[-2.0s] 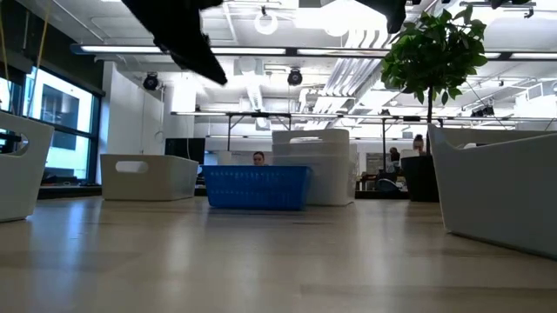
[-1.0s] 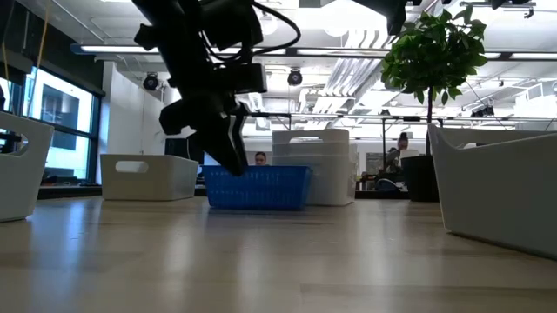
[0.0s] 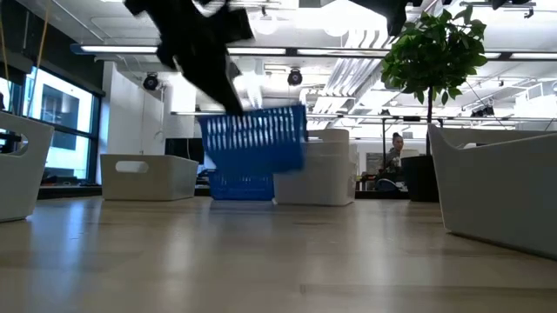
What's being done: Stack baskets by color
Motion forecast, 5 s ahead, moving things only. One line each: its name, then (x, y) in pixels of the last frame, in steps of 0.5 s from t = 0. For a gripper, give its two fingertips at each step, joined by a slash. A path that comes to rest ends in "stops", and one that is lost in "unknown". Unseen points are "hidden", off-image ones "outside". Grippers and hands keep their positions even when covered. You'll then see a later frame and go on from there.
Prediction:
blue perforated plastic basket: (253, 140) (239, 59) (240, 5) (248, 3) (252, 3) (254, 3) (251, 55) (251, 111) (250, 148) (249, 157) (247, 162)
robot's left gripper: (239, 107)/(239, 107) (203, 5)/(203, 5) outside outside outside outside (239, 35)/(239, 35) (245, 106)/(245, 106) (247, 138)/(247, 138) (238, 148)/(238, 148) (244, 147)/(244, 147)

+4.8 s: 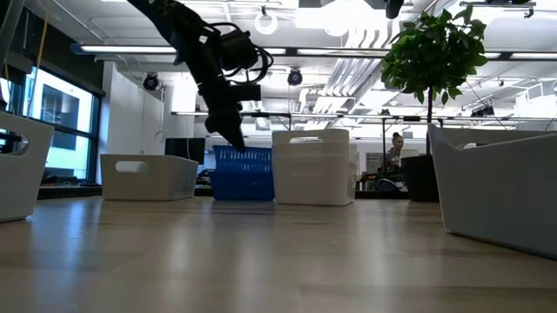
blue perforated plastic basket: (247, 162) (247, 162) (246, 178) stops
robot's left gripper: (244, 147)/(244, 147) (244, 147)/(244, 147) (243, 146)/(244, 149) (241, 103)/(244, 104) (227, 11)/outside outside outside outside outside (113, 33)/(102, 5) (4, 84)/(21, 65)

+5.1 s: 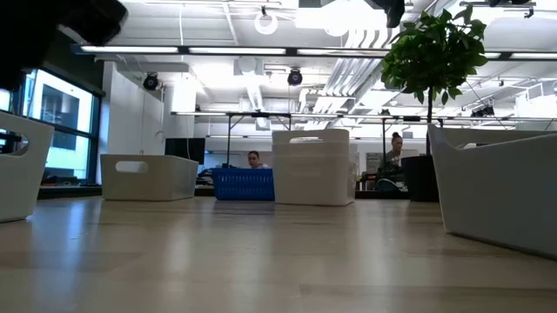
light grey bin with handles: (7, 167) (7, 167) (37, 172) (34, 172) (72, 129) (120, 75) (168, 22) (176, 10) (161, 24) (156, 66) (163, 91)
robot's left gripper: (16, 97)/(38, 79) outside/(14, 136) (17, 152)/(18, 151) (21, 151)/(21, 151) (16, 144)/(16, 144) (92, 41)/(92, 41) outside outside (162, 2)/(162, 2) (148, 54)/(148, 54) (158, 79)/(158, 79)
robot's right gripper: outside outside outside outside outside outside outside outside stops

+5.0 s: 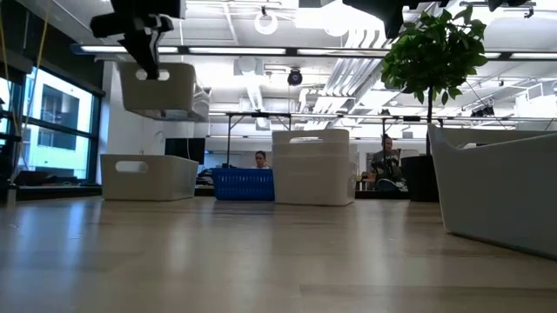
light grey bin with handles: (163, 91) (150, 125) (151, 143) (151, 144) (150, 149) (149, 161) stops
robot's left gripper: (158, 79)/(158, 79) (142, 117)/(142, 117) (142, 131)/(142, 131) (142, 133)/(142, 133) (144, 131)/(141, 133) (148, 122)/(137, 127) (188, 56)/(188, 48) outside outside stops

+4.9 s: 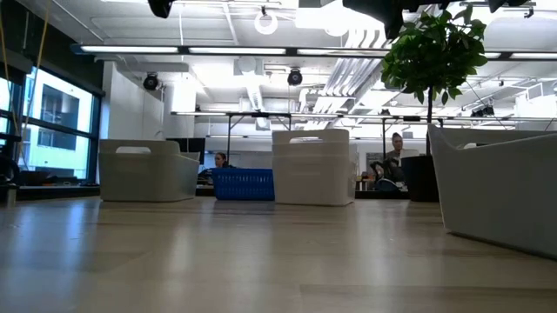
robot's left gripper: outside outside outside outside outside (53, 41)/outside outside outside outside outside outside

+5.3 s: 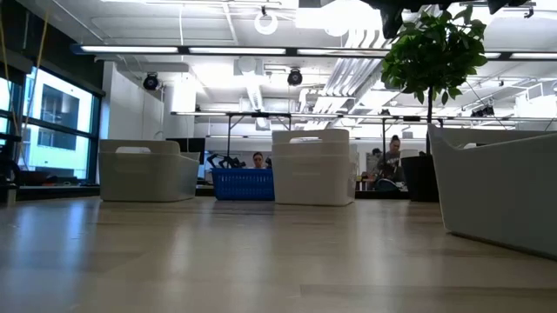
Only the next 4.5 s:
blue perforated plastic basket: (246, 183) (246, 183) (246, 183) (246, 183) (246, 183) (246, 183) (246, 183) (244, 183) (234, 183) (228, 183)
blue perforated plastic basket: (246, 186) (246, 186) (246, 186) (246, 186) (246, 186) (246, 186) (246, 186) (244, 186) (234, 186) (228, 186)
blue perforated plastic basket: hidden (210, 2) (213, 3) (228, 7) (248, 29) (256, 84) (249, 134) (244, 152) (233, 154) (227, 156)
robot's left gripper: outside outside outside outside (247, 26)/(247, 26) (249, 84)/(249, 84) (243, 131)/(243, 131) (244, 142)/(244, 142) (237, 146)/(237, 146) (234, 147)/(234, 147)

